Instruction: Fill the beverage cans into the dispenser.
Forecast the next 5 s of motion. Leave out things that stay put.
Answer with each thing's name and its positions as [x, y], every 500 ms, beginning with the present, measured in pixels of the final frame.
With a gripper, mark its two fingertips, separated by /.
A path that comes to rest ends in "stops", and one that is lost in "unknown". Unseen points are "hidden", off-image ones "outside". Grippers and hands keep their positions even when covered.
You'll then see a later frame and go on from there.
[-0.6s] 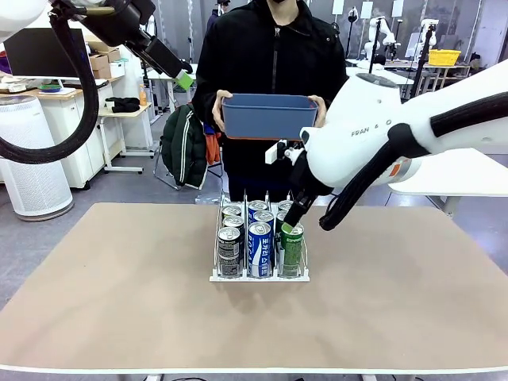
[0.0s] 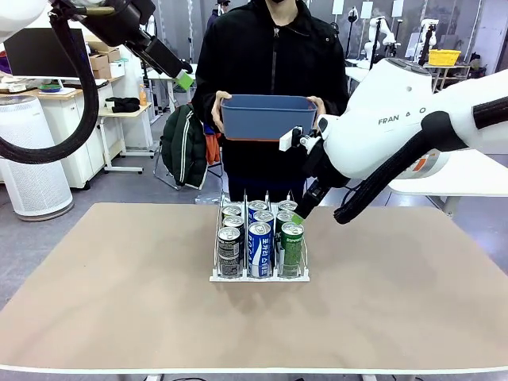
robot's right gripper: [314, 198]/[297, 218] [314, 198]/[297, 218] [319, 176]/[303, 196] [352, 108]/[338, 121] [371, 62]/[356, 71] [377, 52]/[362, 61] [377, 53]/[361, 62] [372, 50]/[354, 57] [376, 48]/[357, 55] stops

